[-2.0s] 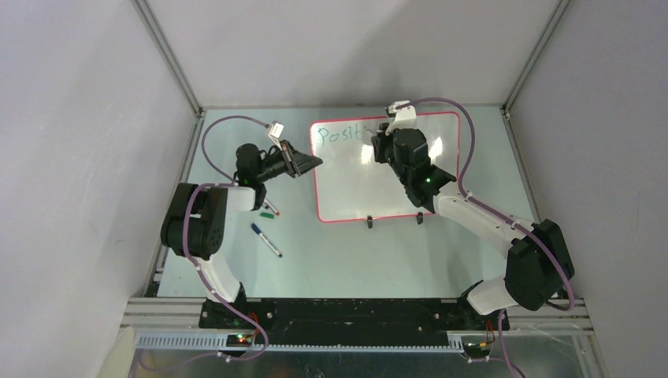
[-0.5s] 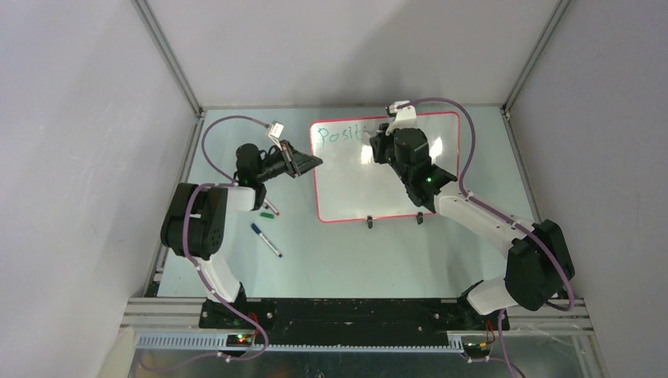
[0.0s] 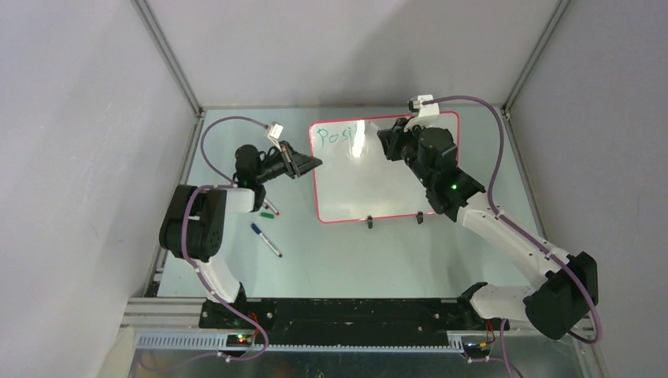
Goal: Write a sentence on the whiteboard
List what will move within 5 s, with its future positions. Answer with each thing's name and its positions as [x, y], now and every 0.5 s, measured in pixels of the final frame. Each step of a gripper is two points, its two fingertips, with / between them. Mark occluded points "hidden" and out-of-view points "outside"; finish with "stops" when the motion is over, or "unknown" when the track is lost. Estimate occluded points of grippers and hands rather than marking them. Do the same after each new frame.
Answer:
robot's right gripper: [381, 131]/[382, 131] [373, 142]/[374, 141] [373, 139]/[375, 139] [368, 141]/[370, 140] [370, 139]/[372, 139] [370, 138]/[372, 137] [372, 138]/[374, 137] [372, 137]/[373, 136] [372, 139]/[374, 138] stops

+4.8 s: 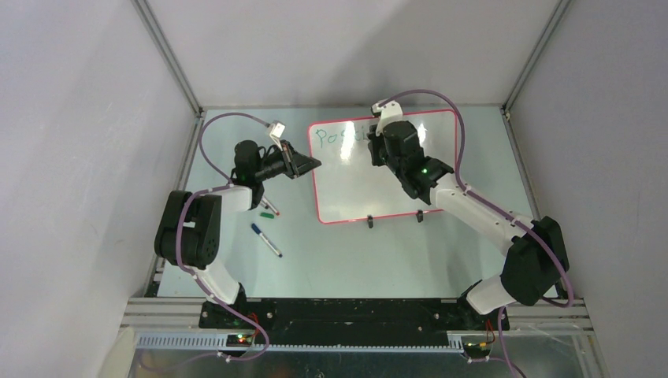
uncapped green marker: [374, 136] [378, 134] [382, 138] [388, 143] [389, 144] [393, 142] [399, 122] [404, 101] [401, 114] [391, 125] [380, 129]
robot's left gripper: [318, 162]/[319, 162] [318, 161]/[319, 161] [305, 159]/[319, 167] [282, 170]/[304, 178] [262, 177]/[287, 177] [261, 178]/[284, 178] [244, 159]/[266, 150] [252, 150]/[270, 138] [285, 161]/[302, 157] [301, 155]/[310, 156] [311, 152]/[315, 152]
robot's right gripper: [372, 144]/[374, 143] [376, 137]/[378, 136] [381, 138]/[383, 137] [388, 143]/[390, 142] [389, 144]/[391, 144] [392, 142]/[394, 142] [394, 126]/[396, 126] [404, 82]/[406, 82] [400, 114]/[402, 114] [391, 127]/[392, 127] [379, 128]/[380, 128]

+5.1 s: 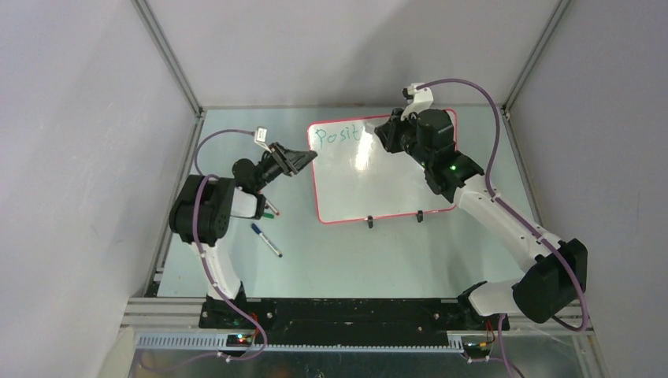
robot's left gripper: [312, 153]/[316, 153] [315, 160]/[317, 160] [317, 161]/[317, 161] [316, 161]/[319, 161] [319, 149]/[321, 150] [317, 152]/[325, 157] [312, 149]/[324, 159] [328, 141]/[331, 154] [322, 144]/[323, 157] [310, 133]/[315, 153] [307, 129]/[314, 152]

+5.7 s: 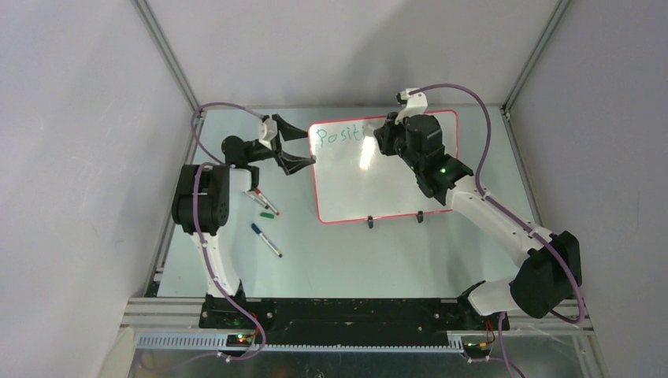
robot's left gripper: [311, 134]/[315, 159] [316, 145]/[316, 171] [317, 153]/[315, 179] [317, 154]/[315, 182] [324, 144]/[321, 171] [324, 144]/[322, 170] [325, 135]/[324, 160] stops

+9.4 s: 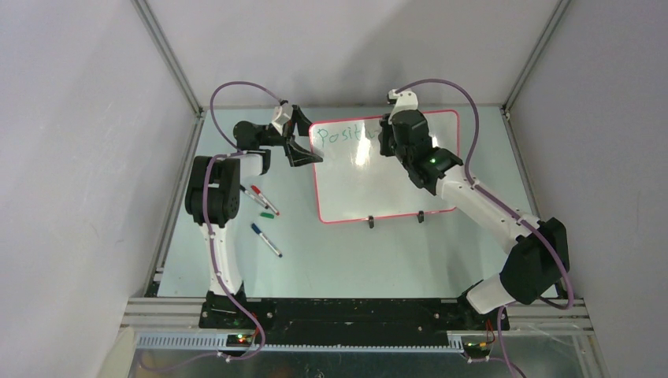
uncapped green marker: [384, 131] [382, 132] [380, 133] [381, 134] [386, 136] [385, 136] [390, 135] [403, 139] [410, 148] [417, 151] [424, 151]
robot's left gripper: [326, 135]/[323, 158] [326, 135]/[323, 158] [326, 135]/[323, 158] [326, 135]/[323, 158] [326, 135]/[323, 158] [310, 136]/[312, 155] [297, 142]/[302, 162] [291, 173]/[295, 190] [284, 176]/[301, 198] [257, 198]/[281, 197] [253, 210]/[273, 200]
robot's right gripper: [382, 136]/[384, 136] [382, 136]/[384, 136] [379, 138]/[381, 138] [377, 142]/[378, 142] [384, 135]/[386, 135] [383, 135]/[385, 135] [387, 133]/[389, 133] [399, 135]/[401, 135] [413, 146]/[415, 146] [413, 152]/[415, 151] [420, 150]/[422, 150]

